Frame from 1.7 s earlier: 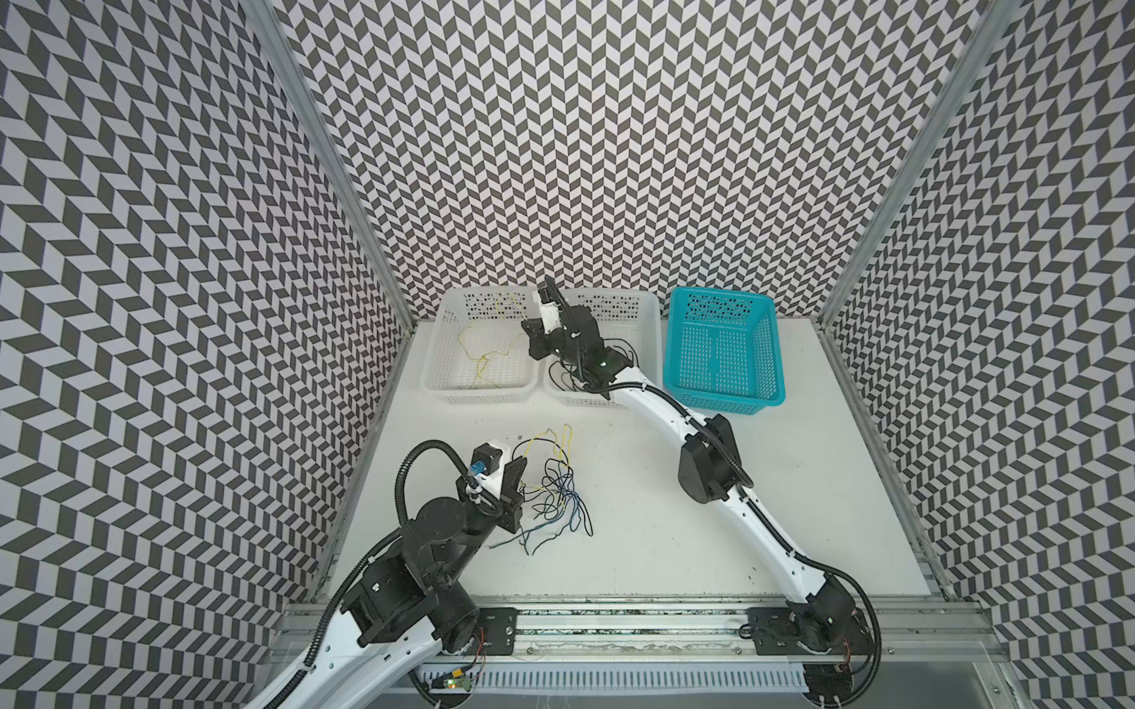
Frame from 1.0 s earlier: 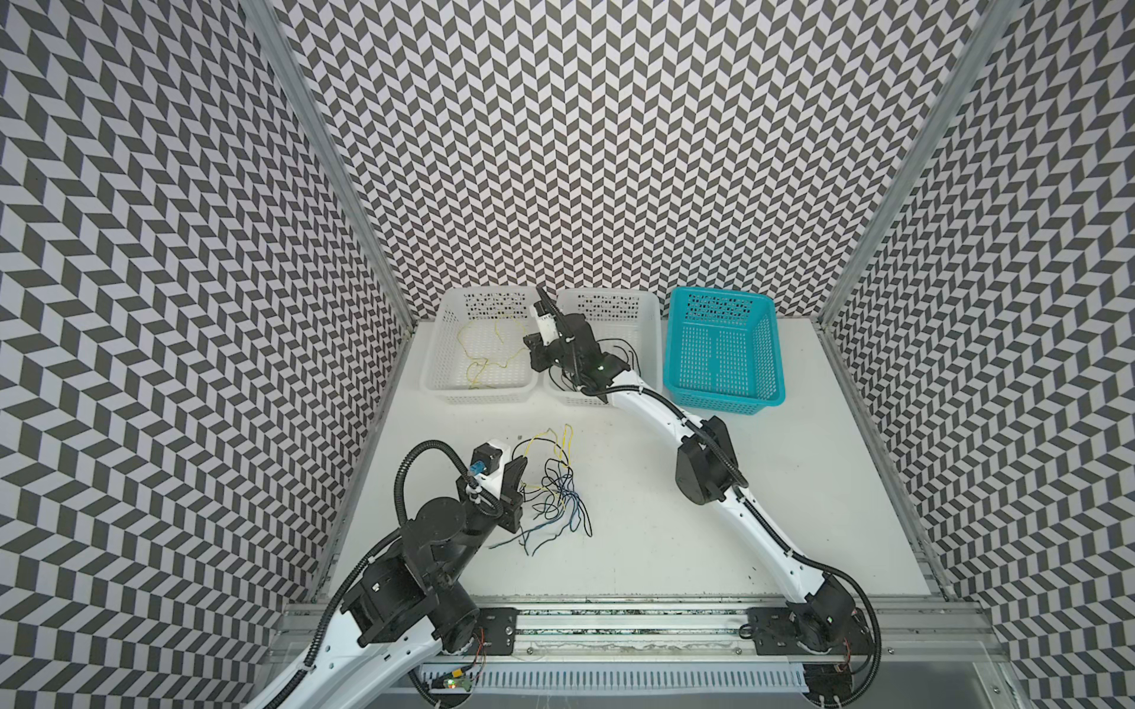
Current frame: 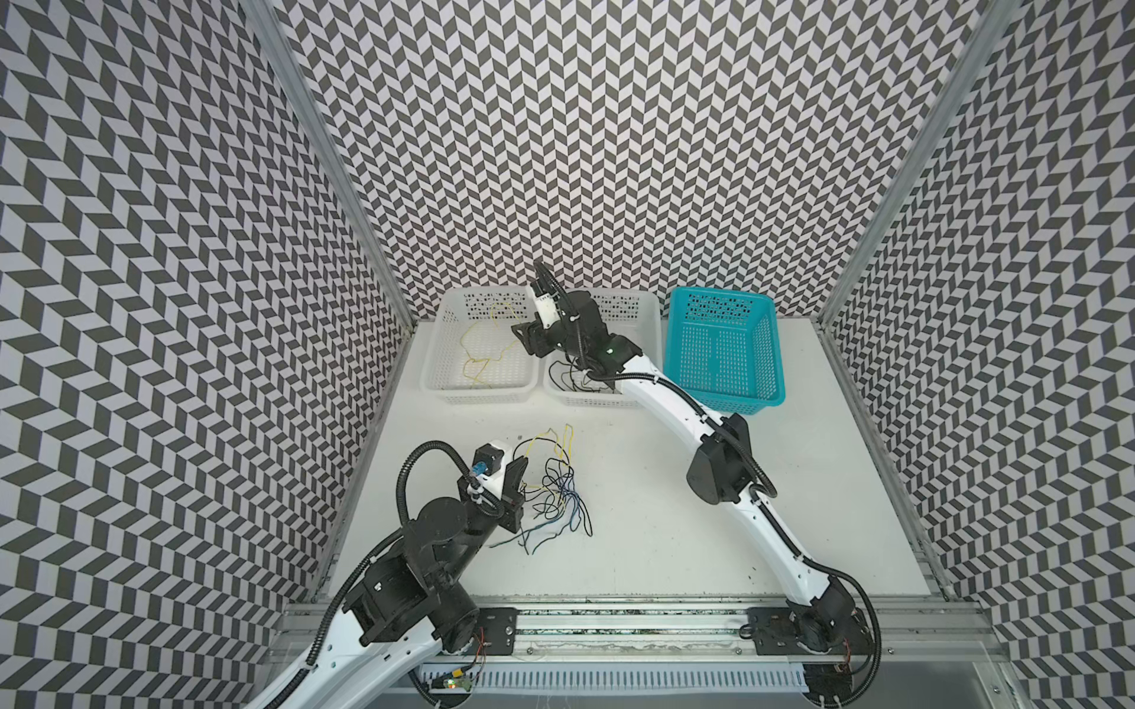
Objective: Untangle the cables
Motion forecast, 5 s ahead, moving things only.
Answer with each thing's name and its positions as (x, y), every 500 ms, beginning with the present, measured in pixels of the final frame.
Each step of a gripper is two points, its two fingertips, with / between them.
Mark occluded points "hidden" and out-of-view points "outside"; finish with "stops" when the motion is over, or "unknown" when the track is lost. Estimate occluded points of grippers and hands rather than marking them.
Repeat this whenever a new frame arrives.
yellow cable: (560, 441) (560, 441) (559, 433) (557, 417) (566, 418) (570, 415) (572, 410) (569, 406) stops
black cable: (548, 491) (548, 491) (552, 487) (560, 480) (568, 479) (574, 473) (580, 464) (580, 458) (576, 458) stops
blue cable: (559, 507) (559, 507) (562, 503) (571, 495) (577, 496) (582, 489) (586, 476) (585, 468) stops
left gripper: (528, 459)/(523, 459) (527, 459)/(522, 459) (527, 450)/(523, 450) (532, 432)/(528, 430) (547, 427)/(544, 424) (555, 421)/(551, 417) (558, 413)/(554, 408) stops
right gripper: (511, 328)/(523, 342) (514, 336)/(528, 350) (540, 366)/(556, 370) (588, 421)/(605, 405) (582, 446)/(595, 430) (564, 473)/(578, 456) (537, 501)/(558, 482) (525, 504)/(543, 484) (519, 487)/(536, 471) (531, 467)/(549, 457) (549, 451)/(566, 447)

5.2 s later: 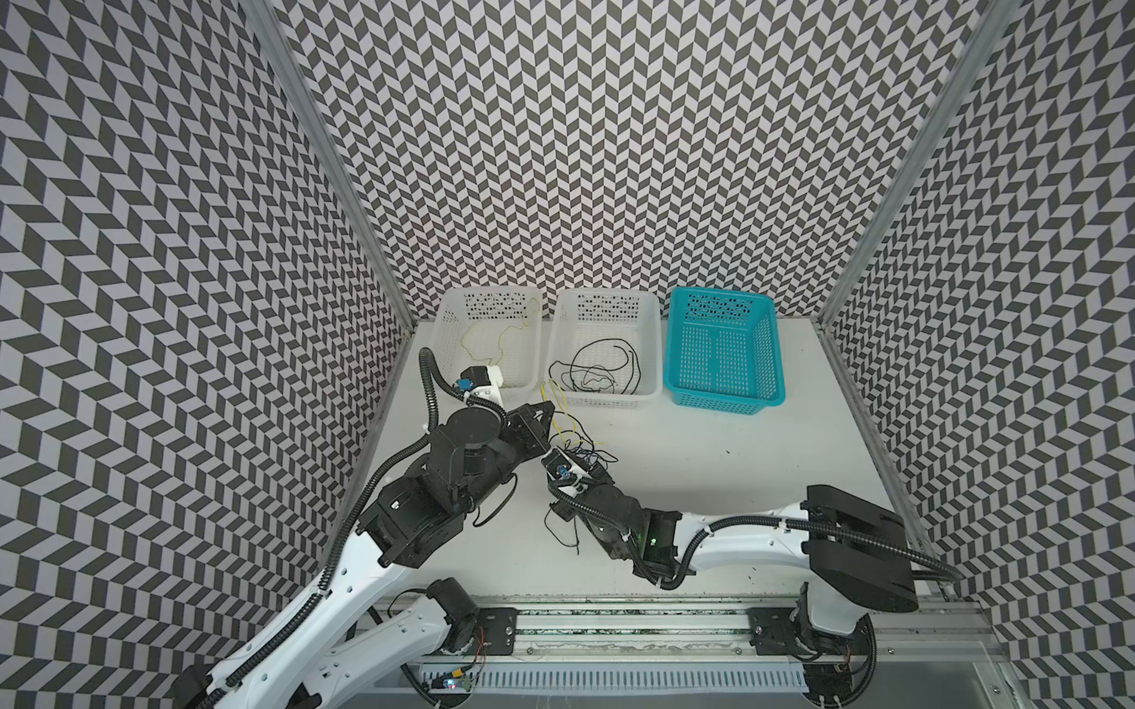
yellow cable: (560, 406) (562, 406) (562, 386) (523, 386) (521, 392) (549, 402) (561, 406) (544, 410) (531, 414) (546, 411) (562, 405)
black cable: (576, 466) (578, 461) (592, 431) (585, 450) (580, 457) (576, 460) (580, 451) (595, 440) (614, 437) (604, 448) (579, 451)
blue cable: (580, 466) (584, 461) (598, 425) (554, 451) (548, 470) (573, 480) (592, 470) (603, 455) (596, 460) (582, 470) (576, 471)
left gripper: (555, 406)/(551, 402) (557, 406)/(553, 402) (557, 404)/(553, 401) (539, 403)/(536, 399) (540, 402)/(537, 399) (558, 405)/(556, 401) (557, 408)/(555, 404) (523, 412)/(520, 408) (500, 412)/(497, 407) (523, 408)/(521, 402) (542, 397)/(541, 392)
right gripper: (551, 448)/(567, 445) (562, 441)/(575, 440) (598, 422)/(605, 420) (640, 428)/(644, 426) (636, 429)/(643, 424) (598, 426)/(612, 415) (595, 423)/(605, 415) (656, 414)/(661, 410) (712, 410)/(715, 406) (672, 426)/(677, 419) (611, 443)/(624, 427)

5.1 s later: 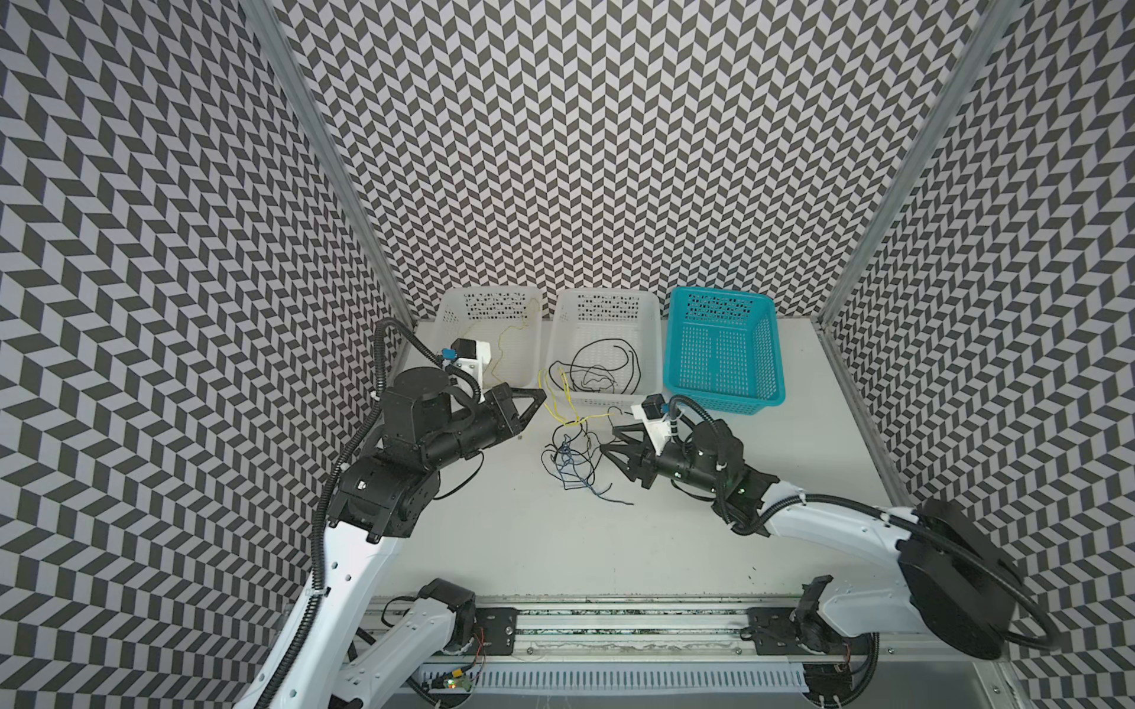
yellow cable: (566, 404) (566, 401) (562, 401) (565, 401) (554, 396) (524, 379) (484, 376) (478, 373) (485, 372) (492, 361) (488, 360)
black cable: (575, 452) (571, 456) (569, 456) (571, 454) (596, 437) (622, 428) (608, 440) (648, 480) (655, 491) stops
blue cable: (575, 471) (575, 470) (573, 471) (574, 473) (616, 465) (654, 462) (697, 479) (708, 483) (709, 481) (699, 485) (693, 487)
left gripper: (546, 395)/(544, 390) (548, 392)/(546, 386) (548, 392)/(546, 386) (546, 392)/(545, 388) (516, 382)/(515, 378) (486, 368)/(482, 363) (449, 358)/(445, 353) (442, 356)/(439, 351) (458, 352)/(454, 347) (481, 337)/(476, 334) (475, 342)/(470, 340)
right gripper: (599, 447)/(614, 429) (578, 425)/(591, 413) (567, 429)/(578, 415) (569, 427)/(575, 423) (647, 417)/(651, 414) (700, 427)/(704, 423) (724, 454)/(729, 448) (738, 457)/(742, 452) (731, 447)/(735, 442) (716, 442)/(719, 438) (704, 445)/(707, 441)

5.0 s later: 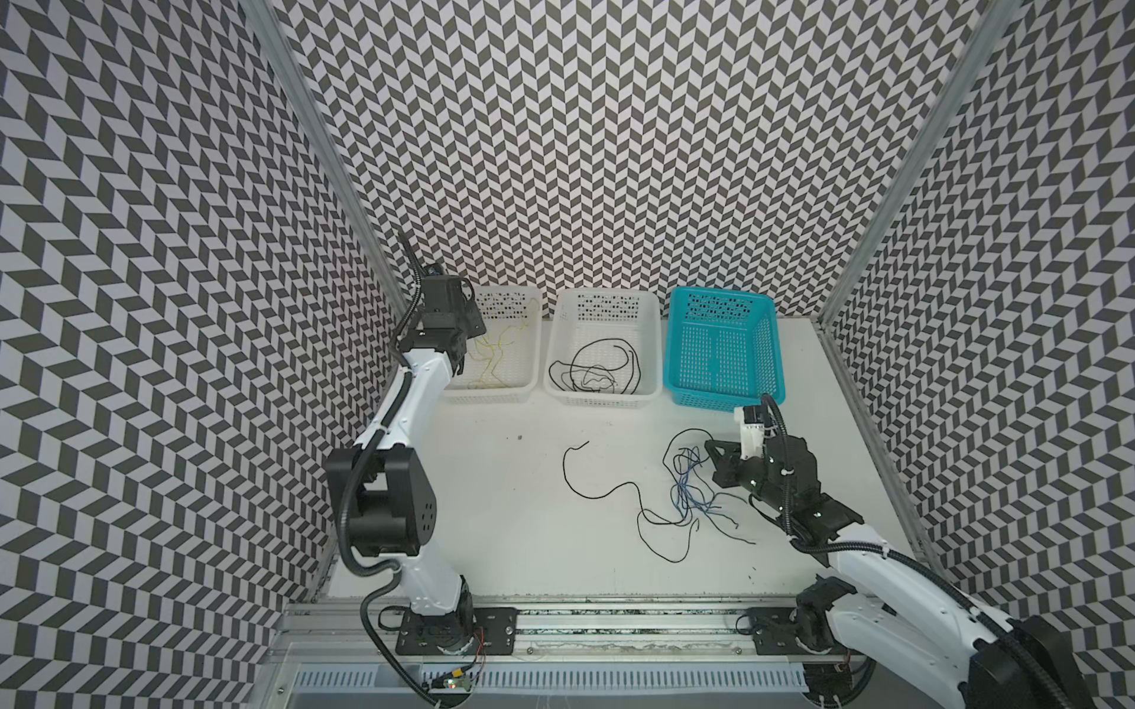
black cable: (649, 493) (647, 495) (647, 495) (647, 495) (636, 496) (616, 499) (606, 503) stops
blue cable: (693, 487) (688, 486) (688, 486) (688, 486) (674, 484) (649, 482) (636, 483) stops
left gripper: (475, 340)/(470, 339) (475, 367)/(472, 367) (497, 342)/(475, 363) (504, 324)/(484, 337) (538, 339)/(519, 341) (596, 382)/(577, 373) (630, 421)/(617, 408) (642, 450)/(637, 442) (640, 441)/(638, 437) (638, 412)/(636, 407) (622, 453)/(620, 449)
right gripper: (704, 445)/(708, 441) (701, 447)/(704, 443) (701, 447)/(704, 443) (702, 447)/(705, 443) (689, 440)/(692, 436) (663, 426)/(665, 421) (649, 422)/(651, 417) (646, 425)/(648, 422) (650, 428)/(653, 422) (654, 458)/(665, 441) (650, 474)/(664, 459)

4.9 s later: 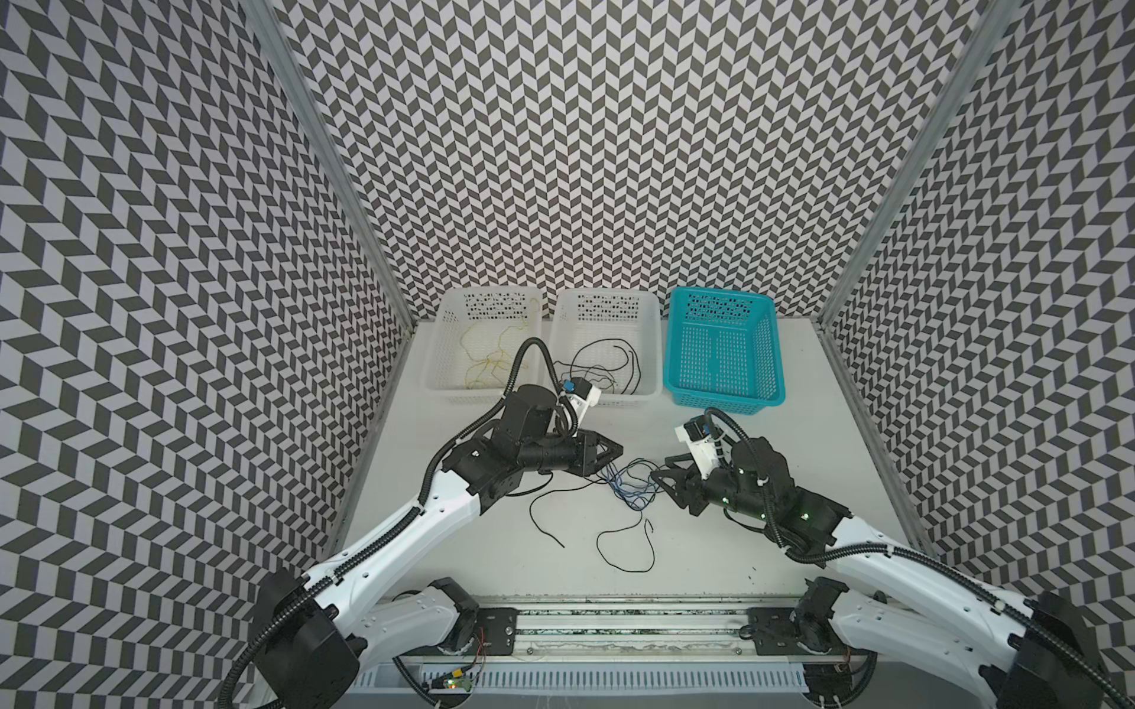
blue cable: (631, 486) (629, 483) (625, 482) (621, 476) (621, 469) (628, 460) (636, 457) (636, 451) (636, 447) (625, 449) (621, 450)
left gripper: (624, 450)/(622, 447) (605, 470)/(602, 463) (599, 479)/(595, 471) (601, 480)/(597, 473) (604, 478)/(602, 472) (610, 473)/(608, 469) (612, 466)/(610, 462) (618, 464)/(616, 461) (619, 466)/(617, 462) (618, 472)/(616, 469) (617, 477)/(615, 474)
right gripper: (651, 475)/(665, 459) (647, 470)/(660, 458) (642, 472)/(653, 461) (643, 466)/(649, 460) (648, 452)/(652, 448) (656, 443)/(658, 439) (667, 445)/(669, 442) (670, 440)/(672, 436) (678, 434)/(680, 430) (689, 425)/(692, 419) (662, 442)/(671, 430)

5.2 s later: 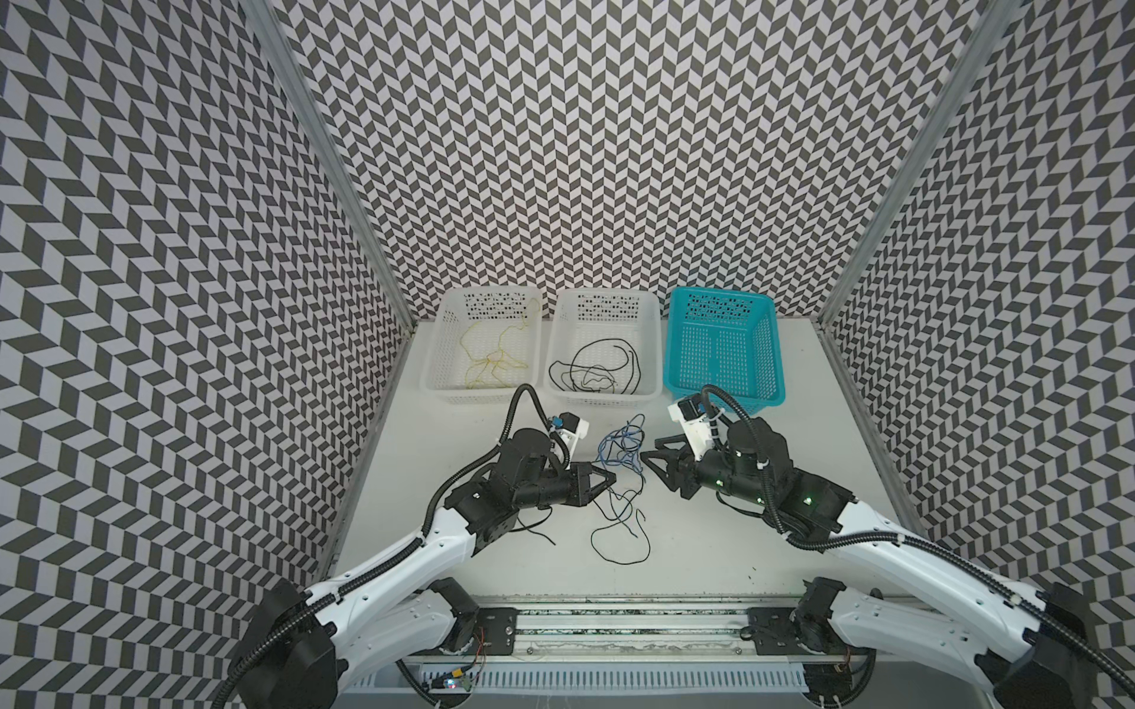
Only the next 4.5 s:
black cable: (603, 498) (605, 497) (611, 489) (618, 477) (624, 466) (637, 475) (646, 476) (631, 498) (624, 492) (624, 489)
blue cable: (621, 450) (624, 451) (638, 437) (655, 430) (672, 431) (676, 451) (672, 473) (655, 498) (636, 467) (630, 464)
left gripper: (617, 479)/(615, 475) (616, 482)/(614, 479) (613, 482)/(611, 478) (595, 469)/(593, 466) (567, 450)/(566, 447) (561, 481)/(559, 477) (575, 507)/(574, 502) (583, 488)/(582, 484) (576, 469)/(574, 464) (575, 467)/(573, 463)
right gripper: (640, 456)/(654, 440) (641, 450)/(648, 442) (684, 426)/(687, 423) (733, 415)/(736, 411) (775, 415)/(778, 409) (786, 423)/(791, 418) (756, 423)/(761, 418) (709, 440)/(721, 431) (677, 482)/(689, 468) (672, 471)/(686, 460)

